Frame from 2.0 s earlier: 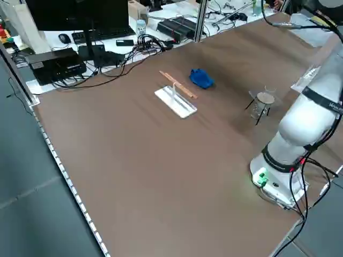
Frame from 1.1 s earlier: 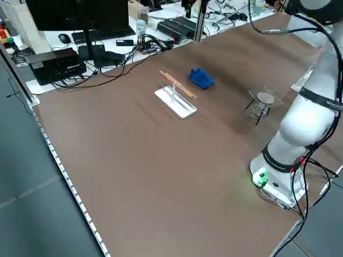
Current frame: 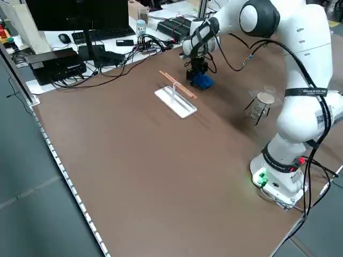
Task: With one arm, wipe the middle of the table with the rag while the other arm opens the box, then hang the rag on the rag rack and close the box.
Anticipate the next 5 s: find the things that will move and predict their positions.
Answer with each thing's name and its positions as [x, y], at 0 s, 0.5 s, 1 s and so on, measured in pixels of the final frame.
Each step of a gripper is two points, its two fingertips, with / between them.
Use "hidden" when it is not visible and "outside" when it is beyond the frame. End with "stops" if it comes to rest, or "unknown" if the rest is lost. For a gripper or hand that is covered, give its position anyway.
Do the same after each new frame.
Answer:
blue rag: [202, 80] [209, 75] [217, 70] [232, 63] [250, 55] [247, 57] [244, 60] [239, 61] [234, 62] [229, 63] [238, 62]
black robot gripper: [191, 83]/[201, 79] [202, 75]/[209, 73] [212, 66]/[217, 67] [228, 58]/[231, 59] [247, 49]/[250, 50] [242, 52]/[246, 53] [238, 55]/[241, 56] [233, 57]/[236, 58] [228, 57]/[231, 59] [223, 58]/[226, 59] [235, 57]/[238, 58]

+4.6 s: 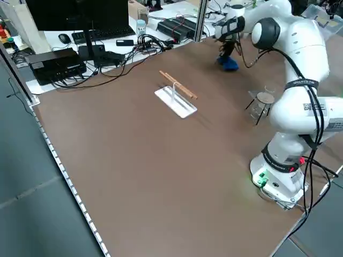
blue rag: [228, 63] [241, 62] [254, 60] [235, 66] [217, 71] [200, 70] [185, 67] [176, 68] [172, 72] [170, 76] [170, 79]
black robot gripper: [222, 58]/[225, 59] [238, 57]/[241, 58] [254, 55]/[257, 56] [232, 61]/[235, 61] [209, 66]/[213, 66] [193, 62]/[197, 61] [178, 54]/[182, 54] [168, 56]/[172, 55] [162, 63]/[166, 62] [162, 54]/[169, 53] [166, 36]/[177, 33]

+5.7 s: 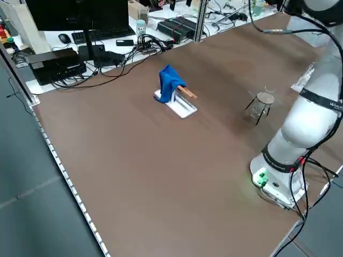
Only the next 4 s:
black robot gripper: [172, 10]/[189, 6] outside outside outside [170, 4]/[187, 5] stops

